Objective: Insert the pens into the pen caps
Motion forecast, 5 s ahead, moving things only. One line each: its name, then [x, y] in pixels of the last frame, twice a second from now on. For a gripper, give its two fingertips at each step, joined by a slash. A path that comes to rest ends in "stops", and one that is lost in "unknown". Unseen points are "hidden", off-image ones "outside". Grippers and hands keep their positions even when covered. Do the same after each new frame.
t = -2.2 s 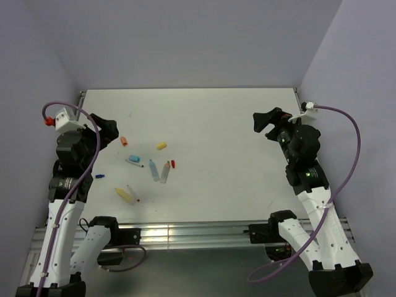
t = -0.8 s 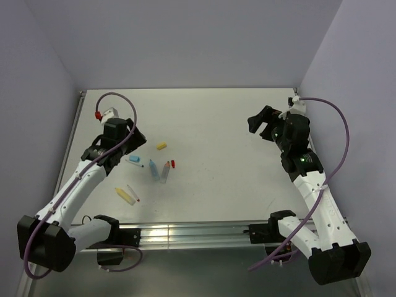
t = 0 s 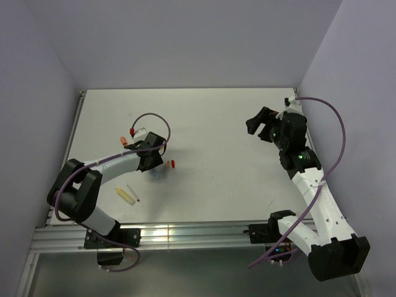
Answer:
light blue highlighter: [154, 170] [154, 164] [154, 157] [162, 147] [175, 140] [182, 140] [186, 140] [188, 140] [192, 142] [193, 145] [194, 147]
robot's left gripper: [147, 166]/[156, 162] [150, 165]/[153, 163] [149, 161]/[153, 159] [157, 142]/[161, 140] [172, 133]/[176, 131] [181, 134]/[185, 132] [183, 134]/[187, 132] [178, 133]/[187, 129] [137, 134]/[144, 128] [127, 151]/[133, 142] [130, 158]/[136, 149]
robot's right gripper: [248, 122]/[264, 127] [247, 122]/[264, 127] [236, 126]/[250, 129] [195, 143]/[204, 141] [181, 148]/[189, 146] [179, 145]/[186, 145] [181, 145]/[184, 145] [183, 144]/[185, 144] [189, 145]/[191, 145] [189, 150]/[191, 150] [190, 153]/[192, 152]

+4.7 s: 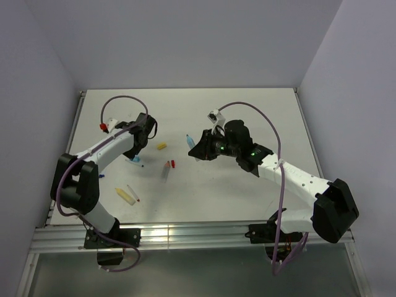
light blue highlighter: [192, 148] [196, 146] [196, 146] [196, 146] [196, 147] [196, 147] [193, 148] [182, 146] [181, 141] [183, 135] [185, 135]
light blue cap: [134, 158] [135, 159] [135, 159] [136, 160] hidden hidden hidden hidden hidden [175, 108] [179, 109]
thin white pen with blue tip: [134, 163] [134, 163] [134, 163] [134, 163] [133, 166] [130, 170] stops
robot's left gripper: [128, 154]/[134, 146] [131, 158]/[136, 150] [131, 158]/[136, 150] [131, 159]/[136, 151] [132, 161]/[137, 154] [134, 157]/[135, 155] [140, 140]/[142, 137] [156, 109]/[159, 108] [173, 111]/[176, 109] [174, 110]/[177, 108] [177, 111]/[180, 109]
robot's right gripper: [189, 153]/[191, 153] [192, 151]/[193, 151] [193, 151]/[195, 151] [193, 151]/[195, 151] [193, 152]/[195, 151] [193, 152]/[195, 151] [191, 154]/[192, 153] [179, 157]/[180, 156] [175, 145]/[177, 144] [179, 140]/[180, 140] [181, 138]/[182, 138]

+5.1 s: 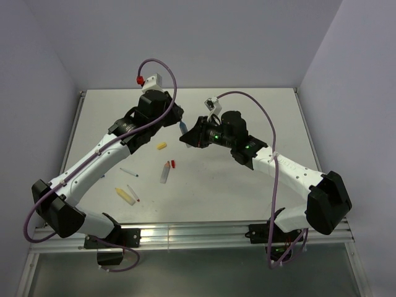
light blue highlighter: [185, 134] [187, 132] [187, 132] [191, 130] [193, 132] [195, 135] [198, 137] [199, 137] [198, 137] [198, 136] [203, 127]
light blue cap: [179, 110] [183, 111] [184, 111] [187, 112] [188, 114] [189, 117] [193, 119] [194, 120] [193, 120] [193, 120] [199, 111]
robot's left gripper: [177, 111]/[181, 110] [181, 112]/[184, 111] [183, 112]/[187, 111] [187, 113]/[191, 112] [188, 116]/[192, 115] [190, 118]/[193, 117] [193, 122]/[197, 121] stops
robot's right gripper: [181, 138]/[182, 138] [182, 136]/[184, 135] [183, 135]/[185, 135] [187, 131]/[188, 131] [188, 134]/[189, 133] [189, 137]/[190, 136] [194, 139]/[195, 138] stops

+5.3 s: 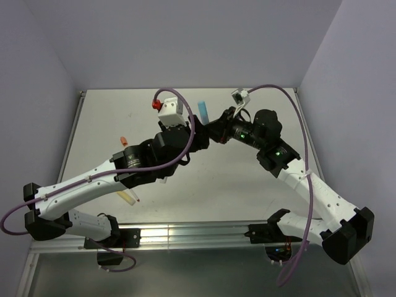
light blue highlighter: [205, 122] [209, 120] [218, 125] [219, 132] [219, 134] [218, 135] [218, 135] [218, 135] [218, 135] [218, 135] hidden
light blue cap: [202, 106] [207, 104] [218, 114] hidden hidden [217, 126] [217, 126] [217, 126] [217, 126] [217, 126] hidden
grey highlighter with orange tip: [165, 172] [165, 172] [165, 172] [165, 172] [165, 172] [165, 172] [165, 172] [165, 172] [165, 172] [167, 160] [175, 146]
robot's left gripper: [189, 129]/[207, 127] [159, 106]/[184, 100] [136, 122]/[159, 115] [138, 131]/[159, 126] [140, 136]/[160, 130] [146, 158]/[161, 153] [155, 170]/[166, 168] [159, 169]/[170, 168] [162, 167]/[166, 166] [162, 161]/[166, 161] [173, 136]/[177, 134]
robot's right gripper: [199, 128]/[201, 127] [205, 123]/[207, 122] [217, 130]/[219, 130] [217, 135]/[220, 136] [215, 136]/[222, 137] [219, 124]/[228, 126] [221, 120]/[230, 122] [221, 122]/[231, 124] [220, 123]/[230, 124] [212, 130]/[221, 130] [187, 148]/[194, 147]

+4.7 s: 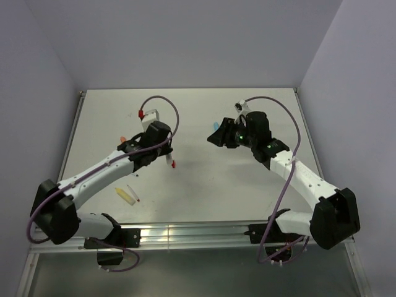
grey highlighter with orange tip: [168, 153] [179, 143] [184, 141] [188, 141] [192, 140] [199, 138] [203, 137] stops
robot's left gripper: [164, 146]/[169, 144] [176, 134]/[180, 133] [182, 134]/[186, 132] [187, 134]/[191, 132] [183, 129]/[193, 125] [137, 125]/[147, 118] [115, 141]/[124, 136] [116, 138]/[124, 134] [118, 138]/[125, 135] stops
robot's right gripper: [207, 139]/[215, 140] [185, 148]/[192, 146] [181, 146]/[187, 145] [184, 147]/[187, 146] [187, 145]/[189, 145] [195, 146]/[197, 145] [200, 143]/[202, 143] stops

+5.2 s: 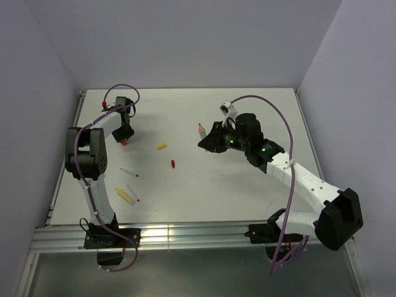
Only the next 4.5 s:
grey highlighter with orange tip: [204, 137] [203, 138] [199, 140] [192, 138] [186, 130] [186, 122] [187, 117] [189, 116] stops
orange cap: [124, 141] [126, 140] [132, 126] [149, 100] [167, 88] [174, 90] [179, 93] [182, 94] [185, 96] [187, 98]
robot's left gripper: [120, 141]/[126, 138] [123, 141]/[126, 139] [129, 129]/[132, 127] [150, 94]/[153, 93] [168, 85]/[170, 84] [173, 86]/[175, 85] [179, 91]/[181, 89] [182, 92]/[184, 91] [185, 93]/[187, 92] [186, 96]/[189, 95]
robot's right gripper: [199, 144]/[201, 144] [199, 144]/[201, 144] [196, 146]/[197, 146] [185, 146]/[185, 146] [180, 137]/[180, 136] [179, 129]/[179, 129] [180, 124]/[181, 124] [182, 122]/[183, 122] stops

